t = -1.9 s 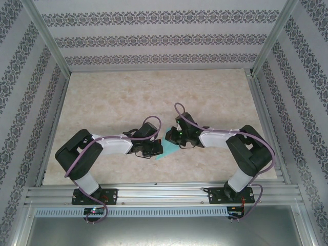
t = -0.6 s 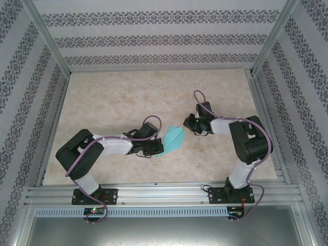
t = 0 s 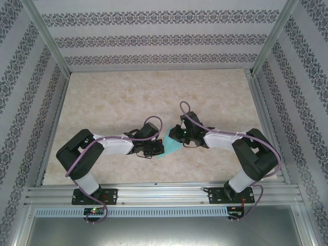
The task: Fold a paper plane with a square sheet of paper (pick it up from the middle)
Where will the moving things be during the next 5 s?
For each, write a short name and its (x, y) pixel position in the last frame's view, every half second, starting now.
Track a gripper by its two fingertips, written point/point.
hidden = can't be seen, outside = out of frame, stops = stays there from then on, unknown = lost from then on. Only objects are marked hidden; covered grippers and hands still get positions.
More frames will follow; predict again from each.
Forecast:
robot's left gripper: (163, 152)/(163, 152) (163, 152)/(163, 152) (163, 152)/(164, 152) (163, 152)/(164, 152) (164, 154)/(164, 154) (154, 148)/(158, 147) (147, 144)/(153, 143) (155, 142)/(160, 141) (157, 139)/(161, 139) (157, 142)/(161, 142) (158, 144)/(161, 143)
robot's right gripper: (170, 135)/(171, 135) (166, 147)/(167, 147) (172, 140)/(173, 140) (180, 129)/(182, 130) (173, 138)/(175, 139) (166, 138)/(168, 138) (163, 132)/(166, 131) (179, 136)/(184, 139) (174, 141)/(178, 144) stops

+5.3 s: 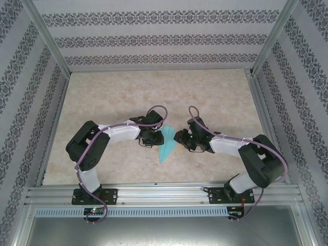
teal folded paper: (166, 141) (166, 141) (167, 141) (167, 141) (166, 141) (166, 141) (166, 141) (166, 141) (167, 137) (179, 130) (167, 134)
robot's left gripper: (158, 144)/(161, 143) (158, 144)/(161, 143) (158, 144)/(162, 143) (158, 144)/(162, 144) (159, 144)/(162, 144) (159, 144)/(162, 144) (159, 144)/(163, 144) (159, 144)/(163, 144) (156, 143)/(160, 143) (134, 134)/(140, 132) (103, 139)/(110, 133)
robot's right gripper: (175, 139)/(179, 142) (175, 140)/(179, 143) (176, 141)/(179, 143) (175, 141)/(178, 143) (173, 140)/(176, 142) (170, 137)/(174, 140) (169, 139)/(173, 143) (166, 137)/(169, 140) (167, 137)/(167, 138) (177, 117)/(178, 117) (166, 131)/(167, 130)

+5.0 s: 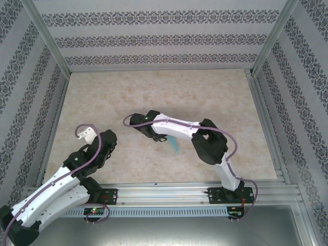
teal folded paper: (167, 134) (160, 140) (159, 141) (161, 140) (163, 140) stops
robot's left gripper: (104, 138)/(111, 133) (98, 142)/(106, 135) (122, 140)/(132, 136) (133, 142)/(143, 138) (139, 141)/(149, 138) (142, 142)/(151, 137) (145, 141)/(154, 136) (148, 140)/(157, 136) (152, 139)/(160, 135) (154, 139)/(161, 135) (158, 137)/(164, 133)
robot's right gripper: (166, 130)/(168, 130) (146, 137)/(161, 136) (157, 130)/(160, 131) (162, 132)/(163, 133) (171, 131)/(173, 133) (164, 138)/(166, 139) (166, 142)/(168, 142) (168, 144)/(169, 145) stops

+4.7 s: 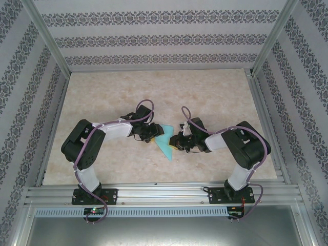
robot's right gripper: (168, 145)/(169, 145) (168, 144)/(169, 145) (168, 144)/(169, 145) (169, 144)/(170, 145) (174, 136)/(179, 137) (162, 150)/(168, 145) (162, 151)/(166, 146) (162, 148)/(165, 145) (165, 146)/(165, 146) stops

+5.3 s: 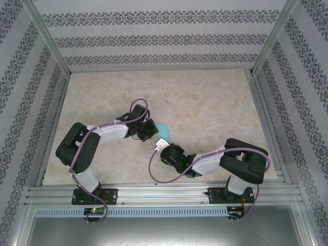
robot's left gripper: (157, 133)/(157, 133) (157, 133)/(157, 133) (151, 135)/(157, 131) (140, 135)/(146, 129) (139, 136)/(146, 131) (147, 135)/(156, 127) (153, 136)/(158, 130) (155, 136)/(155, 135) (155, 135)/(155, 135) (154, 137)/(156, 135) (140, 130)/(148, 124)

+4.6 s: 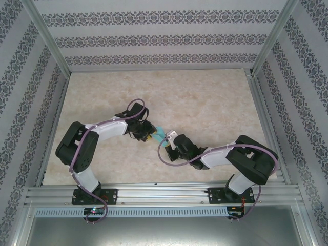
robot's left gripper: (151, 137)/(155, 133) (139, 131)/(148, 125) (140, 135)/(149, 128) (146, 138)/(156, 130) (151, 136)/(153, 135) (152, 136)/(152, 135) (147, 137)/(153, 132) (141, 135)/(149, 128) (144, 138)/(149, 135) (157, 136)/(162, 134) (162, 137)/(166, 134)

